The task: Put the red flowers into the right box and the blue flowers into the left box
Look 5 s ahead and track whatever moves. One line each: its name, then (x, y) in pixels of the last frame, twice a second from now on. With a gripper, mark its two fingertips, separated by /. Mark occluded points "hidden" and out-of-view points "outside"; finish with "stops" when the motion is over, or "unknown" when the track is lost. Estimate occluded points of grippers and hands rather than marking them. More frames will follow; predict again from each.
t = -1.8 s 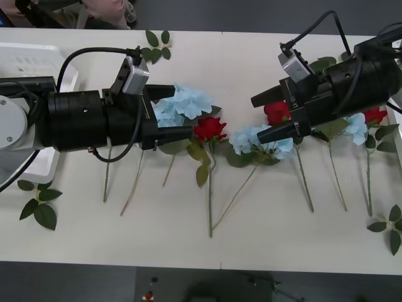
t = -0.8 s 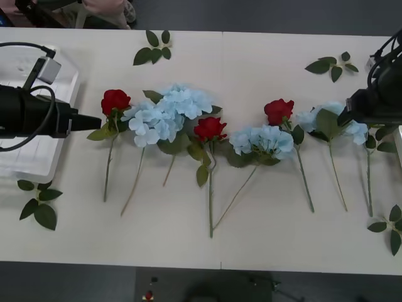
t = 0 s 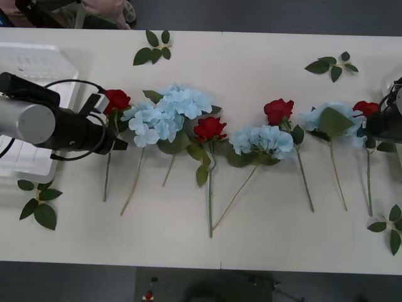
red rose: (112, 133) (113, 133) (165, 94) (218, 54) (254, 34) (256, 38) stops
red rose: (372, 147) (367, 147) hidden hidden hidden (400, 98) stops
robot's left gripper: (125, 145)/(100, 137) (117, 146)/(114, 144) (77, 91)/(77, 91) (204, 18)/(203, 18) (266, 28)/(266, 28) (267, 27)/(267, 27) (267, 27)/(267, 28) (267, 28)/(266, 28) (267, 28)/(266, 28) (267, 28)/(266, 28) (274, 25)/(259, 29)
robot's right gripper: (361, 135)/(400, 140) (355, 148)/(380, 151) (364, 127)/(364, 127) outside outside outside (359, 68)/(385, 60) (317, 109)/(331, 98) (256, 99)/(272, 86) (234, 86)/(240, 81) (237, 80)/(237, 80)

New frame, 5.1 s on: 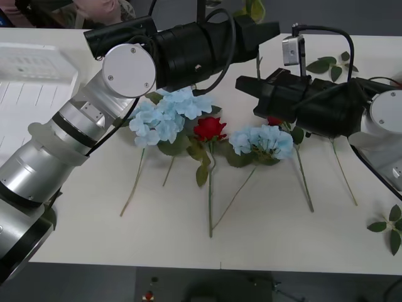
red rose: (256, 38) (335, 56) hidden hidden hidden hidden hidden hidden hidden hidden hidden
blue hydrangea: (149, 143) (149, 143) (149, 143) (149, 143) (149, 143) (146, 137) (98, 124) (51, 111) (21, 101) stops
blue hydrangea: (334, 137) (334, 137) (334, 137) (334, 137) (334, 137) (334, 137) (334, 137) (334, 137) (341, 121) (327, 59) (278, 45)
robot's left gripper: (277, 24)/(257, 30) (259, 18)/(230, 28) (116, 129)/(99, 120) (153, 162)/(135, 142) (159, 151)/(146, 137) (143, 139)/(143, 139) outside (41, 99)/(18, 81) (156, 103)/(131, 93) (187, 128)/(161, 117) (180, 126)/(162, 116)
robot's right gripper: (237, 80)/(238, 80) (270, 99)/(270, 99) outside outside outside (373, 145)/(400, 140) (331, 152)/(356, 148) (320, 148)/(334, 145) (335, 134)/(335, 134) (325, 68)/(325, 68) (265, 67)/(265, 67)

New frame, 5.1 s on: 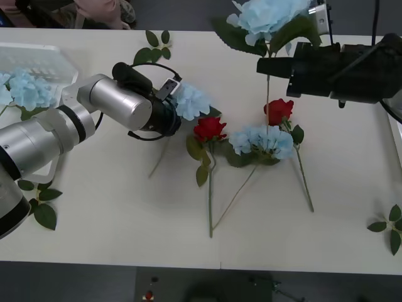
blue hydrangea: (181, 117) (166, 96) (31, 68) (25, 114) (33, 125) stops
blue hydrangea: (267, 45) (256, 53) (247, 61) (241, 50) (241, 50) (239, 49) (238, 48) (207, 46) (131, 43) (4, 75) (8, 116)
robot's left gripper: (178, 125)/(164, 117) (162, 111)/(162, 111) outside (23, 119)/(5, 102) (125, 93)/(115, 82) (247, 114)/(229, 103) (254, 116)/(243, 108) (247, 107)/(247, 107) (126, 99)/(126, 98) outside outside
robot's right gripper: (257, 62)/(257, 62) (245, 67)/(245, 67) (239, 79)/(239, 79) (232, 68)/(232, 68) (232, 68)/(232, 68) (231, 65)/(231, 65) (228, 63)/(229, 63) (229, 62)/(229, 62) (220, 75)/(234, 68) (316, 140)/(339, 128) (313, 154)/(335, 137)

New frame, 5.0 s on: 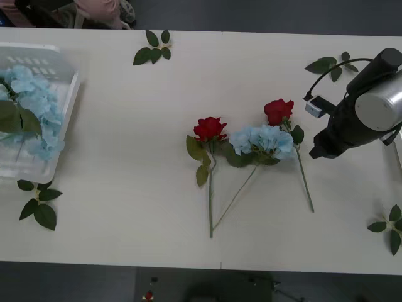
red rose: (290, 143) (293, 141) (297, 139) (300, 138) hidden hidden hidden hidden hidden hidden hidden
red rose: (207, 164) (207, 164) (207, 164) (208, 164) (209, 164) (211, 165) (216, 122) (255, 55) (302, 53) (296, 52) (290, 51)
blue hydrangea: (256, 162) (256, 162) (256, 162) (257, 163) (262, 168) (266, 172) (269, 175) stops
robot's left gripper: outside (66, 78)/(52, 62) (194, 125)/(174, 114) (223, 161)/(195, 150) (234, 173)/(206, 159) (220, 167)/(214, 164) (202, 141)/(202, 140) (287, 36)/(287, 36) (305, 45)/(305, 45) (302, 45)/(302, 45) (302, 44)/(302, 44)
robot's right gripper: (313, 154)/(335, 137) (287, 148)/(306, 135) (299, 150)/(304, 147) (307, 135)/(308, 135) outside outside outside (352, 103)/(373, 101) (320, 88)/(334, 90) (302, 99)/(314, 99) (259, 101)/(272, 99)

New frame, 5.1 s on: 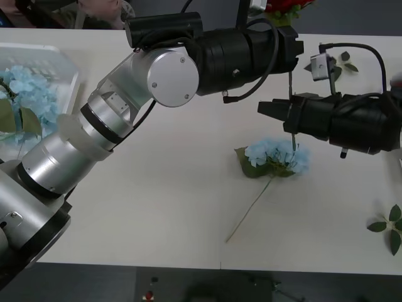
red rose: (289, 50) (293, 53) (318, 55) (400, 53) hidden hidden hidden hidden hidden hidden hidden
robot's left gripper: (302, 44)/(302, 44) (314, 39)/(292, 44) (296, 6)/(261, 28) (140, 112)/(128, 95) (177, 146)/(164, 118) (183, 140)/(170, 113) stops
robot's right gripper: (259, 105)/(271, 103) (264, 109)/(264, 109) (275, 112)/(275, 112) outside outside outside (368, 117)/(387, 122) (327, 148)/(345, 158) (268, 172)/(291, 177) (247, 178)/(272, 183) (245, 178)/(261, 181)

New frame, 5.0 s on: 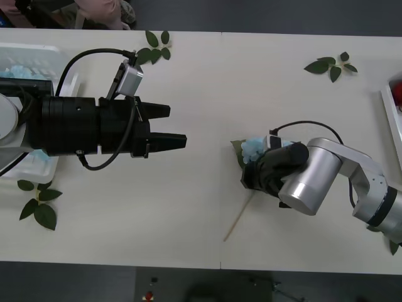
blue hydrangea: (265, 173) (269, 168) (272, 166) (271, 166) (267, 166) (262, 166) (261, 112) (243, 59) (231, 51) stops
robot's left gripper: (184, 139)/(170, 112) (184, 139)/(170, 112) (184, 139)/(170, 112) (184, 139)/(170, 112) (184, 139)/(170, 112) (184, 139)/(170, 112) (184, 139)/(170, 112) (187, 131)/(172, 107) (189, 131)/(176, 113) (227, 126)/(212, 109) (228, 123)/(212, 107)
robot's right gripper: (245, 178)/(261, 181) (265, 169)/(281, 172) (283, 159)/(298, 162) (275, 177)/(293, 178) (257, 176)/(274, 179) (265, 176)/(266, 176) (257, 125)/(257, 125) (238, 73)/(239, 73) (225, 65)/(225, 65) (227, 60)/(227, 60) (226, 61)/(226, 61)

